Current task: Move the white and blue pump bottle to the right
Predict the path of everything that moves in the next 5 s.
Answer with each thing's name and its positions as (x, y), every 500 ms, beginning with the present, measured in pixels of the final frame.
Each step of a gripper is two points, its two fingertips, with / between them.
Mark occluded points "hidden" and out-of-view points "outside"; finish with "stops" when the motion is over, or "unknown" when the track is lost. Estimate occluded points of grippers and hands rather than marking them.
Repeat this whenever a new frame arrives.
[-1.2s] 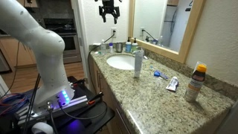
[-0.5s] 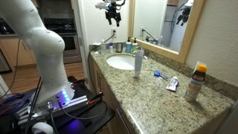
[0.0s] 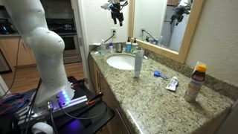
gripper: (121, 25)/(116, 24) (120, 28)/(118, 26) (122, 31)/(121, 28) (125, 29)/(125, 25) (126, 35)/(127, 31) (127, 39)/(129, 36) (127, 41)/(129, 38) (127, 42)/(129, 39) (128, 44)/(130, 41) (128, 42)/(130, 40) (129, 42)/(129, 41)

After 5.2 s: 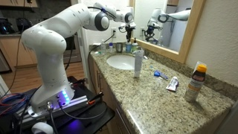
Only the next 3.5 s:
white and blue pump bottle: (128, 46) (127, 37) (136, 24) (144, 30) (158, 42) (155, 48) (153, 53) (153, 55)
gripper: (129, 42)/(129, 41) (127, 32)/(128, 31) (136, 15)/(137, 15) (144, 23)/(145, 23) (158, 36)/(160, 35) (155, 41)/(157, 41) (153, 47)/(155, 47) (153, 49)/(155, 49)

